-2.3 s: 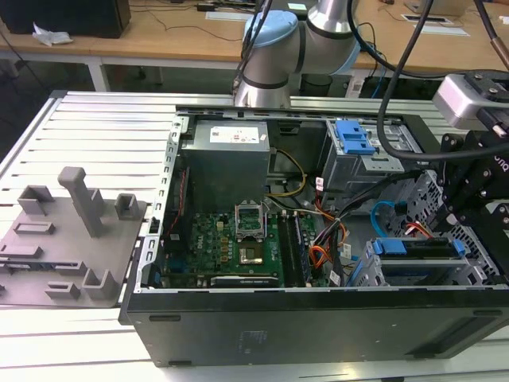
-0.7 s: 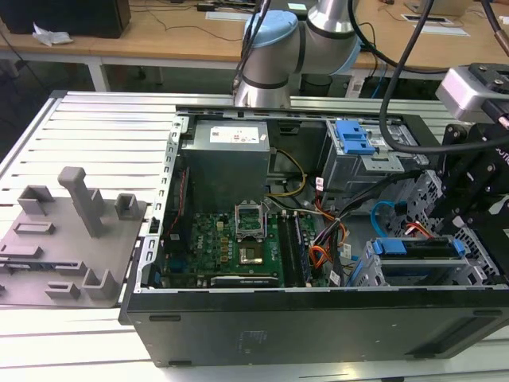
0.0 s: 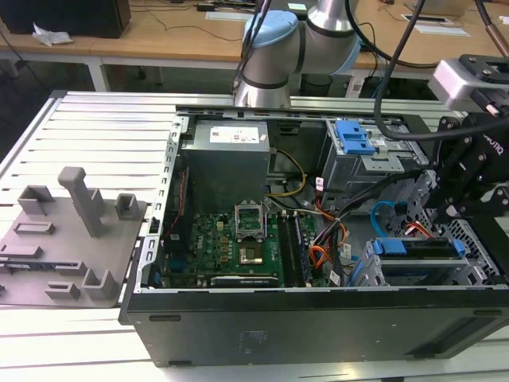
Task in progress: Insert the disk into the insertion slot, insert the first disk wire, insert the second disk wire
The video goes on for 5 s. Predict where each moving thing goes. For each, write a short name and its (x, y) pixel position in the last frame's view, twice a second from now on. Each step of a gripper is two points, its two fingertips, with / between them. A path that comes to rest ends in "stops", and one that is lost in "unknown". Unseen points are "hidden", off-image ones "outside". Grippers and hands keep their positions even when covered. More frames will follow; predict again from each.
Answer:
gripper: (414, 206)/(422, 220) (408, 196)/(416, 209) (406, 193)/(413, 205) (402, 193)/(409, 206) (393, 194)/(400, 207) (387, 196)/(394, 209) (380, 200)/(387, 213) (378, 201)/(385, 214) (381, 206)/(383, 209) stops

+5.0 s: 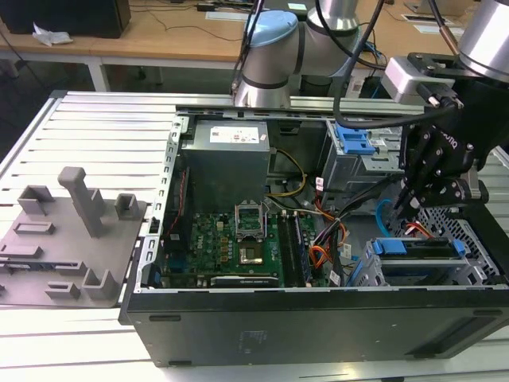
blue SATA cable: (385, 213) (386, 214) (387, 215) (388, 216) (389, 217) (389, 218) (390, 218) (391, 219) (392, 219) stops
gripper: (383, 207)/(385, 211) (387, 211)/(389, 215) (388, 214)/(390, 218) (389, 217)/(392, 221) (391, 219)/(393, 223) (393, 220)/(395, 224) (394, 222)/(396, 226) (395, 222)/(397, 226) (398, 222)/(400, 226) (402, 225)/(404, 229) (404, 229)/(407, 234)

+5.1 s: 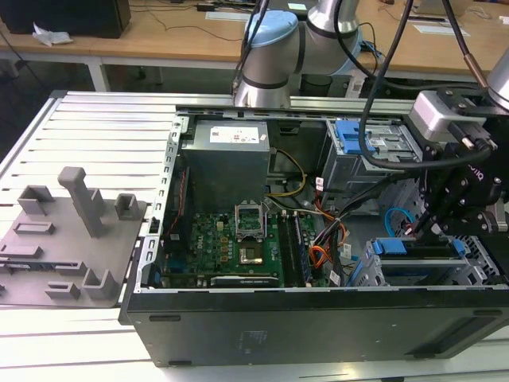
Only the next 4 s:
gripper: (405, 230)/(407, 234) (405, 232)/(408, 237) (406, 234)/(409, 238) (406, 236)/(408, 240) (406, 236)/(408, 240) (407, 230)/(413, 239) (414, 221)/(419, 229) (419, 220)/(419, 220) (405, 221)/(405, 221)

